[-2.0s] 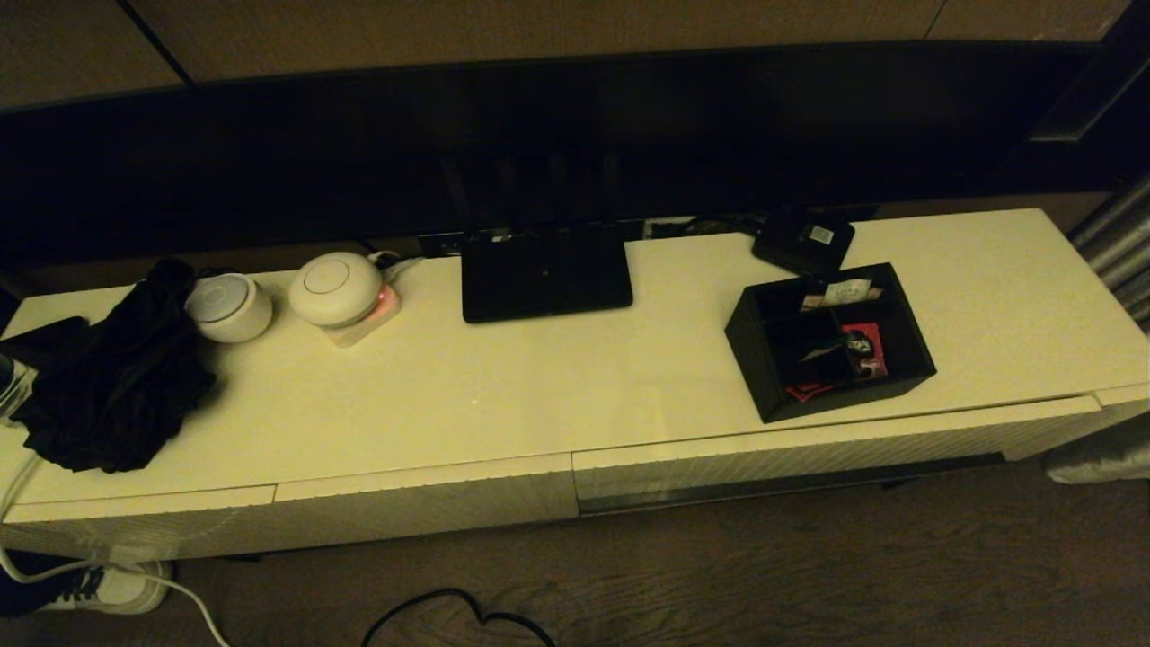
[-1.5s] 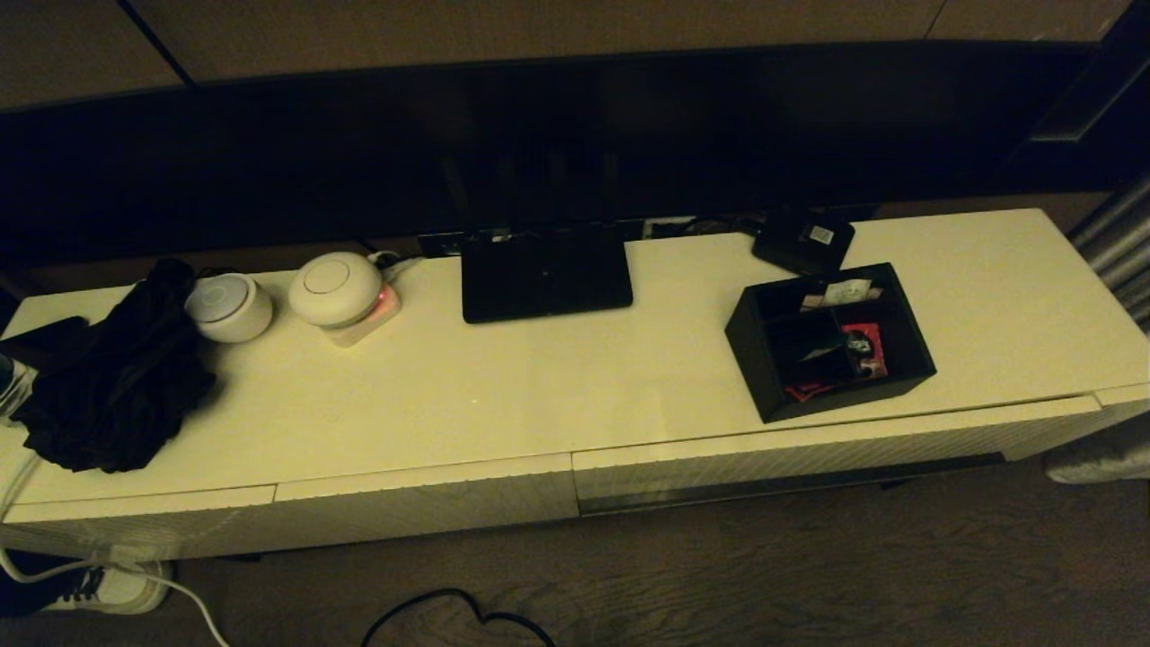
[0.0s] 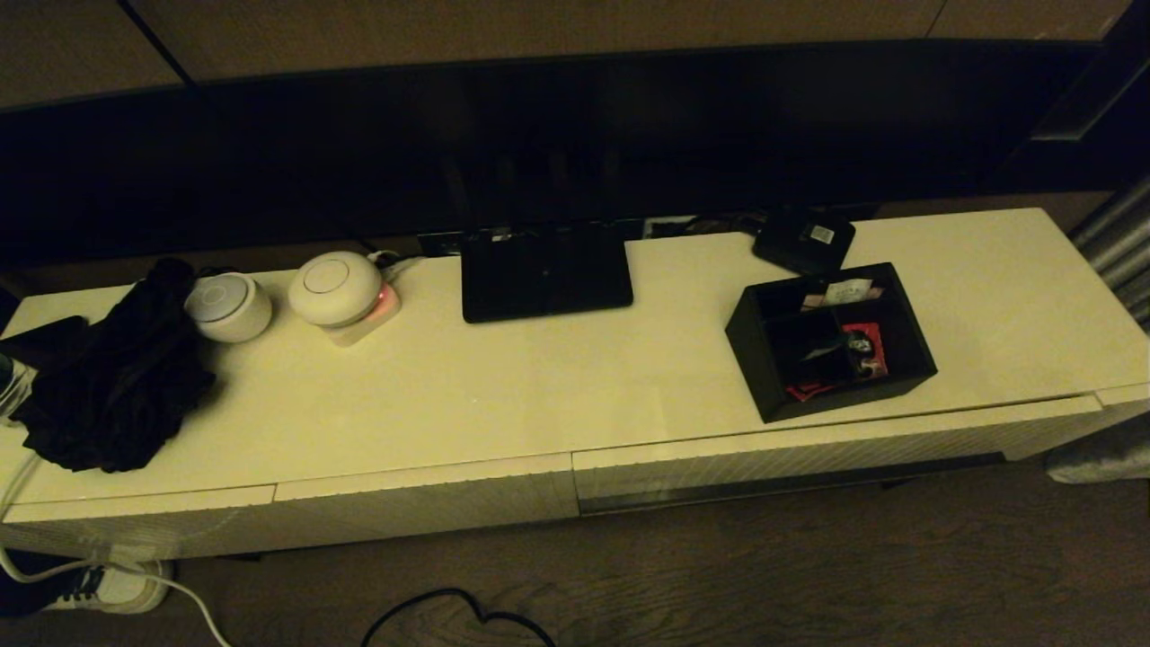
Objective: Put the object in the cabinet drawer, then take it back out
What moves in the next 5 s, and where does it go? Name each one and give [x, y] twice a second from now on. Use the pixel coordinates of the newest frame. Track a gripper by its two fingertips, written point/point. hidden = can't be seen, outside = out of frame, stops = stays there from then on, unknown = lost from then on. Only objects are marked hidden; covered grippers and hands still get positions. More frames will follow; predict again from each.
robot's right gripper: outside [957, 453]/[958, 451] [908, 517]/[908, 514] [873, 519]/[872, 517] [835, 519]/[834, 517] [823, 536]/[822, 534] [824, 557]/[812, 524] [826, 565]/[803, 497] [810, 556]/[792, 480] [803, 553]/[787, 476] [810, 568]/[791, 490]

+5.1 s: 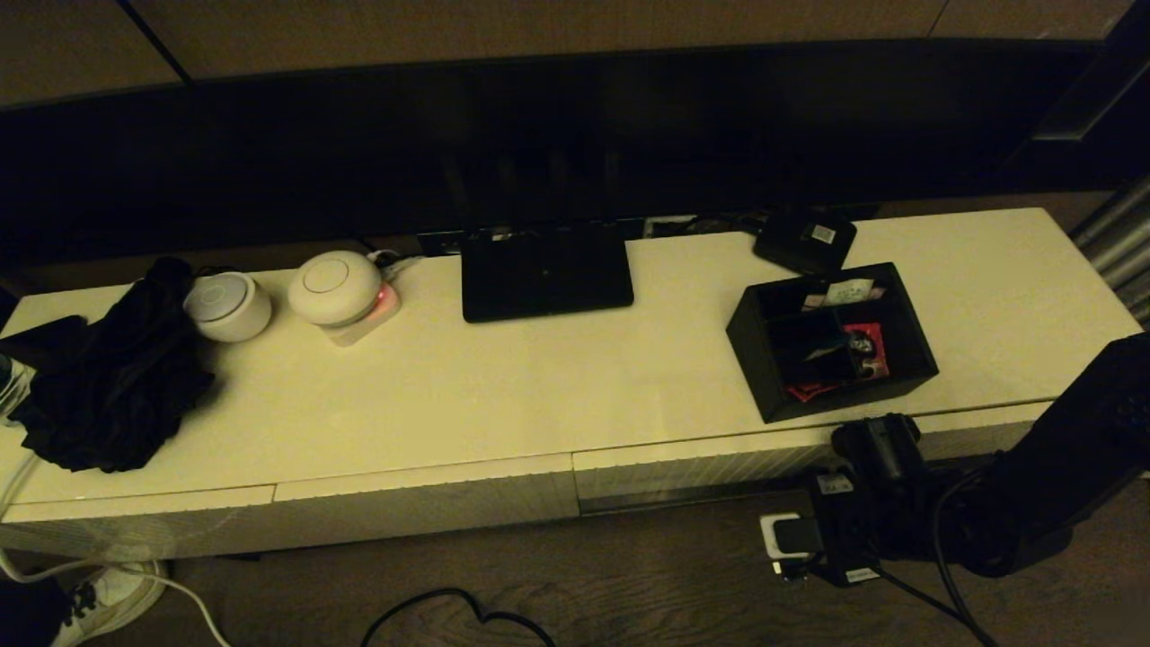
cream cabinet drawer: [837, 460] [841, 472] [845, 485] stops
robot's right gripper: [814, 577]/[794, 496] [835, 620]/[808, 531] outside/[827, 561] outside/[850, 566] outside/[923, 617] outside [995, 616]/[996, 614] [906, 533]/[908, 532] [863, 500]/[864, 500] [837, 470]/[838, 470] [827, 457]/[829, 457]

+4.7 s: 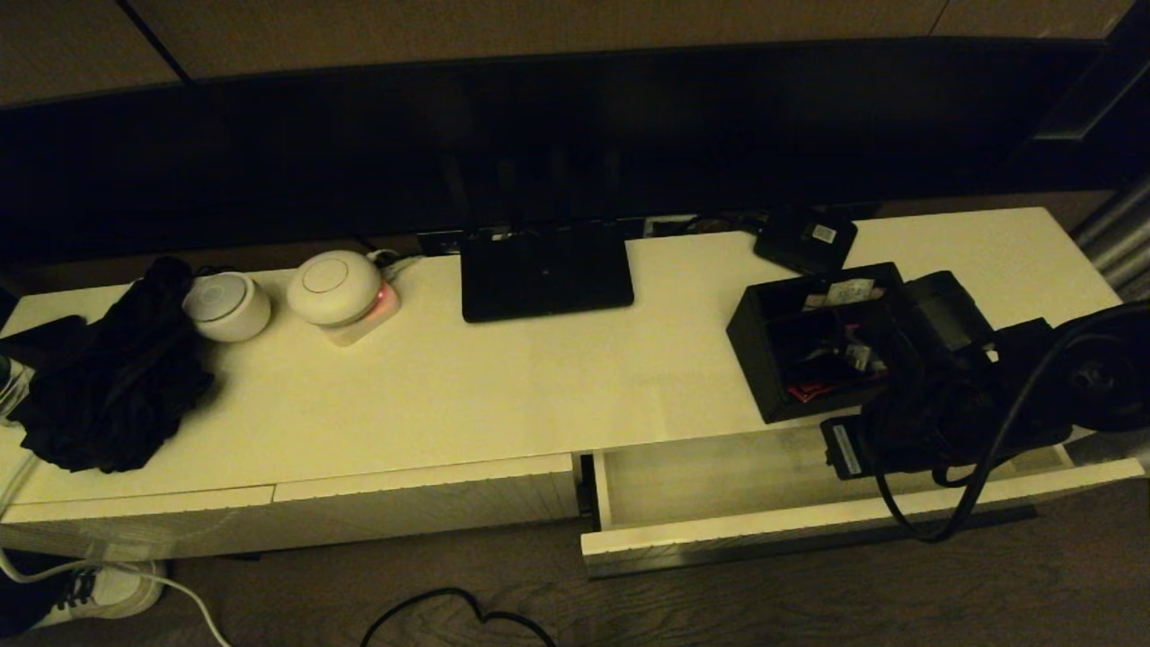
black organizer box: [830, 343] [829, 344] [827, 351] [822, 368] [817, 373] [816, 363] stops
robot's right gripper: [830, 458]/[832, 458] [830, 470]/[832, 470] [835, 498]/[837, 498] [842, 531]/[844, 530] [843, 524]/[845, 523] [837, 495]/[839, 495] [837, 450]/[838, 450] [861, 423]/[863, 422] [895, 467]/[897, 467] [887, 456]/[889, 456] [866, 436]/[868, 436]

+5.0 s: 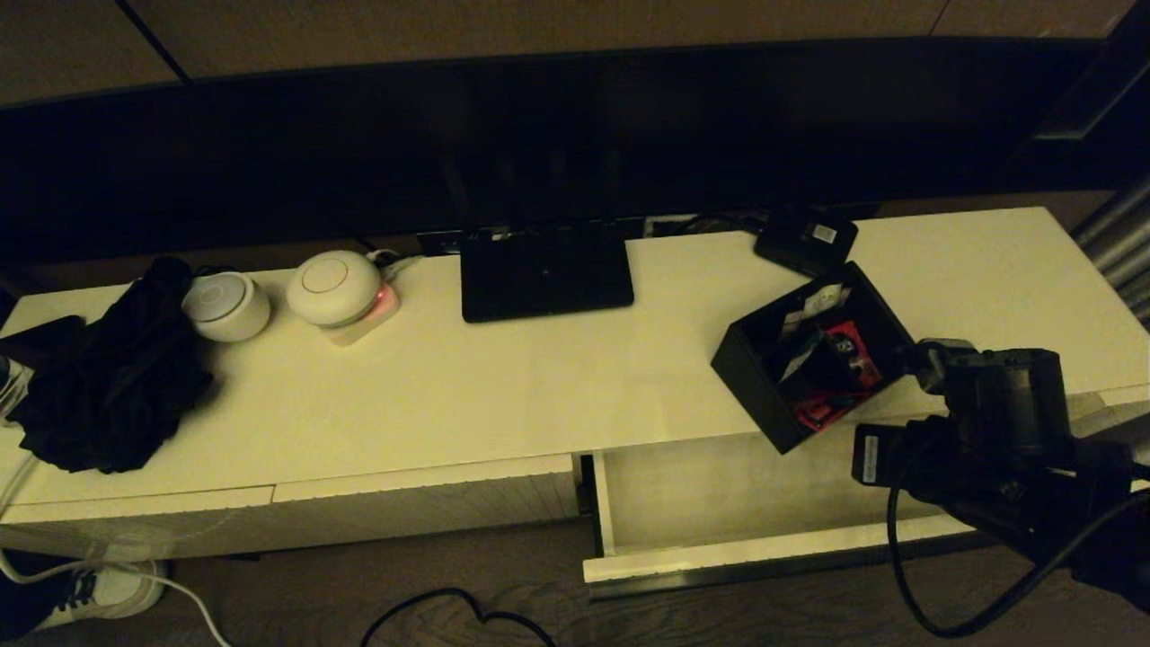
cream cabinet drawer: [848, 498] [848, 498] [848, 498] [848, 498] [848, 498] [850, 502] [850, 505] [852, 514] [854, 524] [855, 533] [857, 542]
robot's right gripper: [866, 436]/[868, 436] [846, 433]/[848, 433] [839, 430]/[841, 430] [842, 448]/[843, 448] [842, 469]/[844, 469] [857, 492]/[859, 492] [869, 517]/[871, 517] [883, 544]/[885, 544] [903, 593]/[905, 593] [926, 645]/[928, 645] outside

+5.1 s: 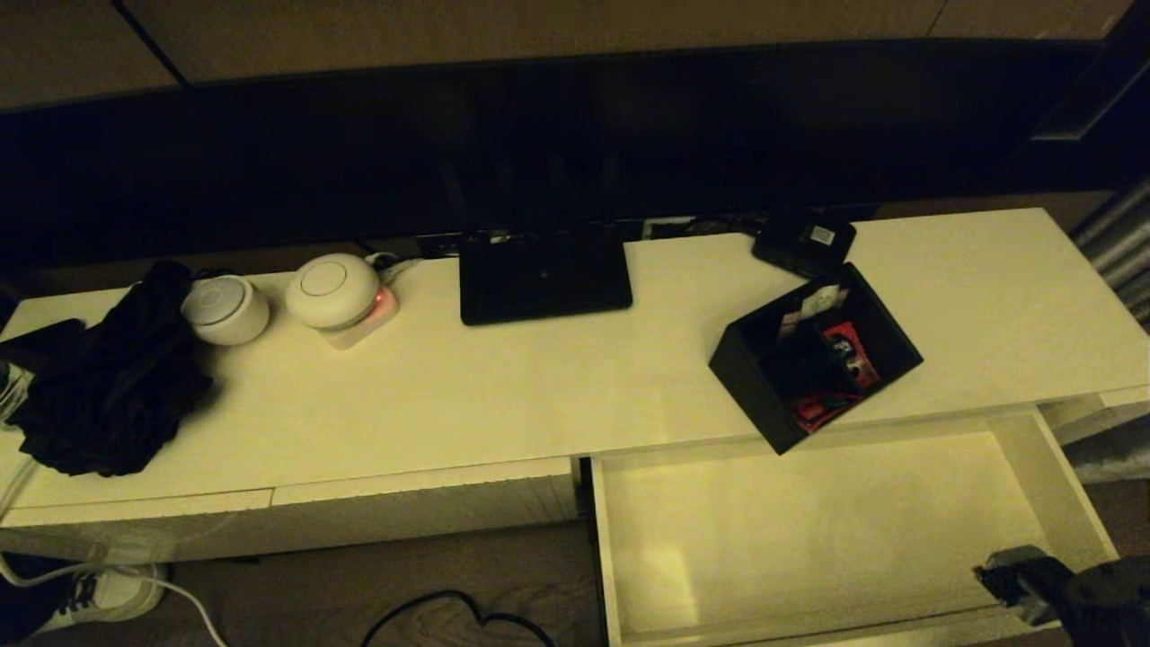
robot's right gripper: outside [949, 617]/[951, 616] [937, 559]/[939, 559] [945, 464]/[947, 464] [997, 450]/[999, 448] [965, 492]/[967, 490] [911, 466]/[921, 452] [872, 419]/[920, 365] [854, 404]/[915, 340] [833, 378]/[897, 313] [816, 376]/[880, 312]

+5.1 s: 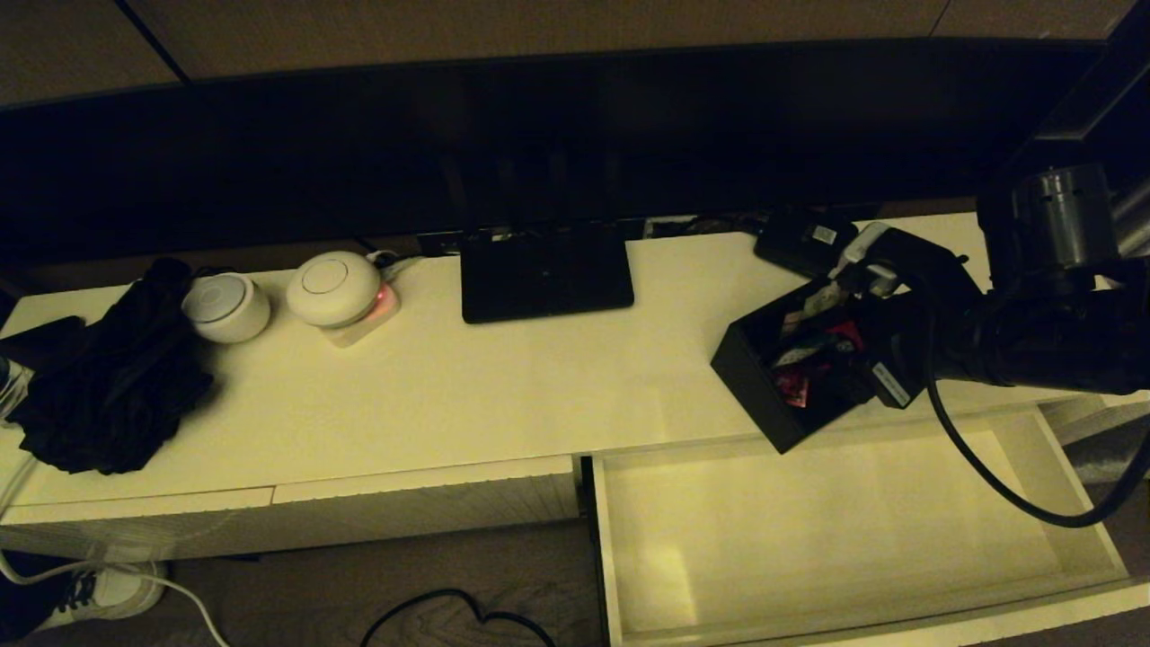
robot's right gripper: [808, 373]/[873, 309] [796, 373]/[857, 311] [804, 360]/[866, 299] [793, 367]/[852, 307] [784, 364]/[845, 306] [777, 367]/[839, 319] [775, 373]/[837, 326] [777, 373]/[838, 324] [777, 376]/[837, 326] [781, 370]/[837, 323] [809, 356]/[821, 346]

